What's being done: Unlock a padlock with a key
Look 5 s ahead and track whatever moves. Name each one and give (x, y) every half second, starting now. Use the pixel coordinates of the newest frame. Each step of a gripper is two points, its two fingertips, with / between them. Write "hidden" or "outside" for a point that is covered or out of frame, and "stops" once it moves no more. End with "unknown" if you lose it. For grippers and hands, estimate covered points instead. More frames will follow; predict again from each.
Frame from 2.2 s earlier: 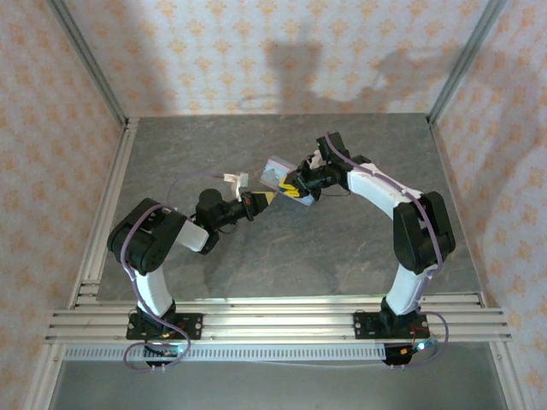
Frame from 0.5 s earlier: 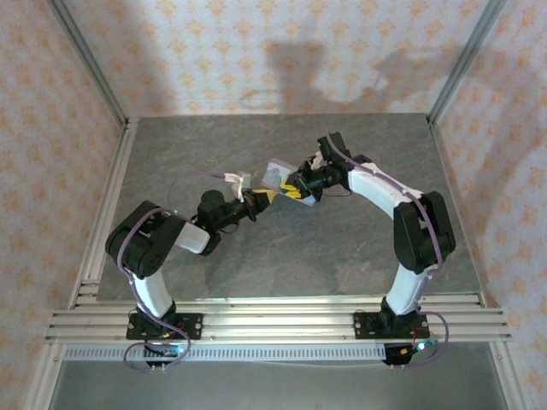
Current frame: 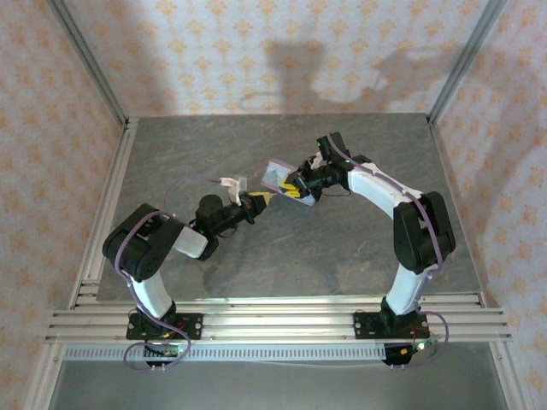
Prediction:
small silver key: (274, 194) (273, 189) (274, 187) (275, 185) stops
robot's left gripper: (270, 193)/(270, 193) (267, 188)/(267, 188) (269, 186)/(269, 186) (272, 185)/(272, 185) (269, 183)/(269, 183) (271, 181)/(271, 181) stops

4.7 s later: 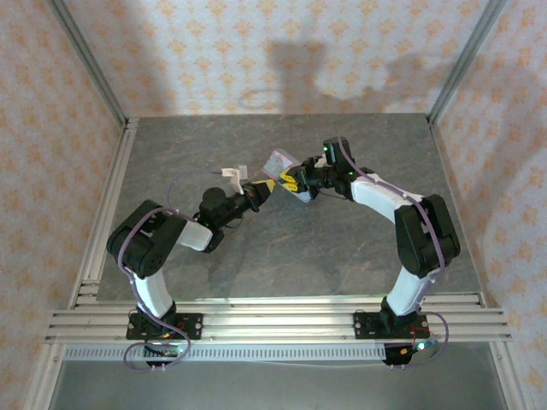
lavender cartoon tin box: (289, 176) (291, 176) (292, 176) (296, 176) (300, 179) (300, 183) (299, 186) stops
small blue padlock: (282, 181) (283, 182) (285, 182) (288, 184) (291, 188) (292, 195) (291, 202) (291, 208) stops
small silver key: (276, 182) (277, 183) (278, 183) (282, 185) (286, 189) (286, 197) (285, 206) (284, 212) stops
robot's left gripper: (273, 181)/(273, 181) (275, 181)/(275, 181) (275, 181)/(275, 181) (279, 183)/(279, 183) (286, 189)/(286, 189) (286, 196)/(287, 196) (274, 209)/(281, 212) (277, 209)/(282, 212) (287, 210)/(291, 212) stops
robot's right gripper: (282, 180)/(283, 182) (283, 178)/(285, 181) (284, 179)/(285, 182) (287, 182)/(288, 185) (290, 188)/(292, 190) (290, 194)/(292, 195) (289, 205)/(291, 206) stops

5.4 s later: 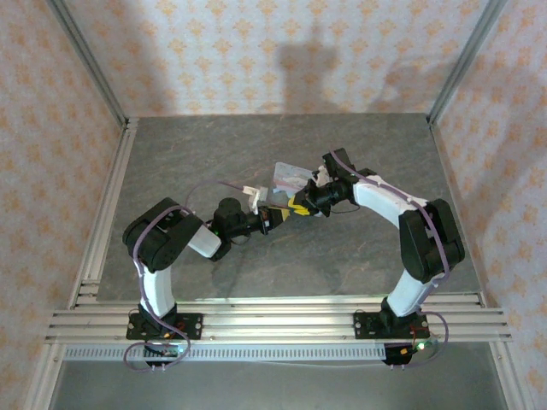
lavender cartoon tin box: (299, 189) (292, 187) (284, 189) (282, 190) (282, 190) (280, 190) (276, 190) (272, 190) stops
small blue padlock: (292, 208) (291, 215) (289, 218) (287, 220) (285, 220) (284, 220) stops
small silver key: (289, 212) (287, 218) (284, 223) (282, 224) (282, 224) (281, 224) (280, 224) stops
robot's left gripper: (289, 211)/(289, 211) (288, 219)/(288, 219) (283, 223)/(283, 223) (281, 223)/(281, 223) (280, 223)/(280, 223) (281, 223)/(281, 223) (280, 224)/(280, 224) (278, 225)/(278, 225) (272, 225)/(278, 225) stops
robot's right gripper: (291, 207)/(293, 209) (290, 215)/(292, 216) (286, 215)/(293, 220) (287, 219)/(297, 226) (283, 215)/(294, 221) (280, 216)/(290, 222) (278, 217)/(286, 221) (279, 219)/(279, 219) stops

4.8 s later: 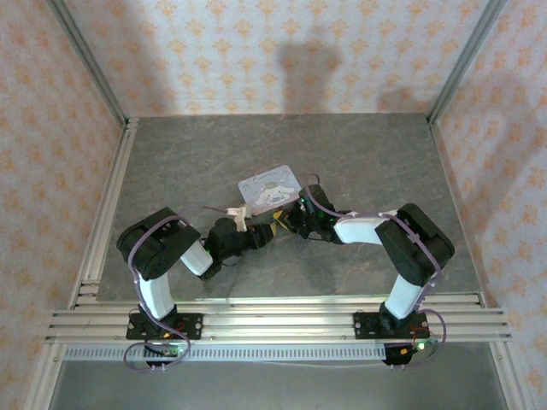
lavender cartoon tin box: (270, 190) (270, 190) (271, 190) (272, 190) (268, 195) (263, 195) (262, 196) stops
robot's left gripper: (271, 229)/(276, 228) (273, 225)/(276, 225) (275, 225)/(275, 225) (279, 227)/(279, 227) (277, 232)/(277, 232) (256, 228)/(270, 234) (249, 224)/(261, 226) (248, 224)/(259, 224) (246, 224)/(257, 224) (254, 230)/(261, 228) (261, 228)/(264, 225)

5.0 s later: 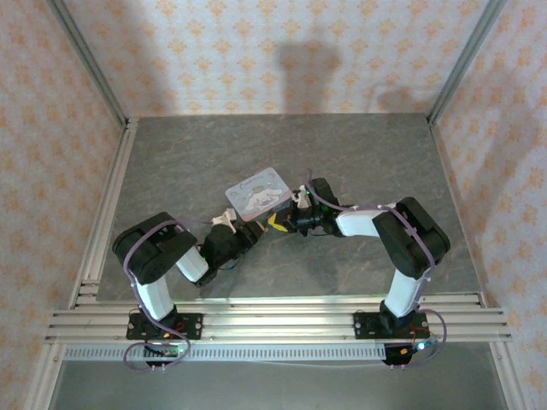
lavender cartoon tin box: (259, 194) (259, 193) (259, 194) (259, 195) (259, 195) (259, 195) (258, 195) (256, 197) (253, 200) (254, 206) (255, 212)
small blue padlock: (271, 220) (271, 219) (269, 220) (269, 221) (269, 221) (269, 221) (269, 221) (269, 223) (269, 226) (271, 231) (273, 236)
small silver key: (266, 228) (266, 225) (265, 225) (265, 226) (265, 226) (265, 227) (264, 227) (265, 230) (267, 234) (271, 239) (275, 244)
robot's left gripper: (261, 228)/(264, 225) (258, 227)/(263, 222) (262, 230)/(267, 224) (263, 228)/(264, 226) (263, 228)/(265, 224) (264, 229)/(266, 227) (265, 228)/(265, 227) (264, 230)/(264, 230) (268, 237)/(268, 237) (269, 239)/(272, 242) (238, 226)/(252, 233)
robot's right gripper: (271, 224)/(271, 224) (271, 222)/(271, 222) (269, 223)/(269, 223) (269, 225)/(269, 225) (270, 225)/(270, 225) (269, 224)/(269, 224) (269, 224)/(269, 225) (267, 226)/(267, 226) (268, 230)/(268, 230) (269, 231)/(270, 231) (273, 237)/(273, 237)

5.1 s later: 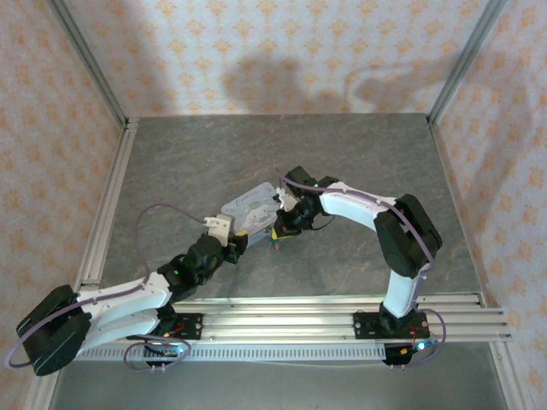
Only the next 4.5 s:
lavender cartoon tin box: (255, 213) (257, 212) (263, 206) (268, 201) stops
small blue padlock: (273, 237) (278, 235) (281, 232) (284, 227) (287, 225) (289, 229) (289, 225) stops
small silver key: (276, 245) (280, 243) (280, 242) (281, 236) (287, 233) (291, 237) hidden hidden hidden hidden
robot's left gripper: (231, 226)/(245, 231) (235, 233)/(248, 237) (247, 228)/(258, 231) (243, 225)/(255, 227) (241, 227)/(254, 229) stops
robot's right gripper: (275, 237)/(275, 237) (279, 234)/(279, 234) (281, 232)/(281, 232) (283, 222)/(284, 222) (289, 228)/(289, 227) (291, 231)/(291, 231) (294, 225)/(294, 224) (293, 222)/(293, 221) (292, 230)/(300, 221) (287, 227)/(294, 217)

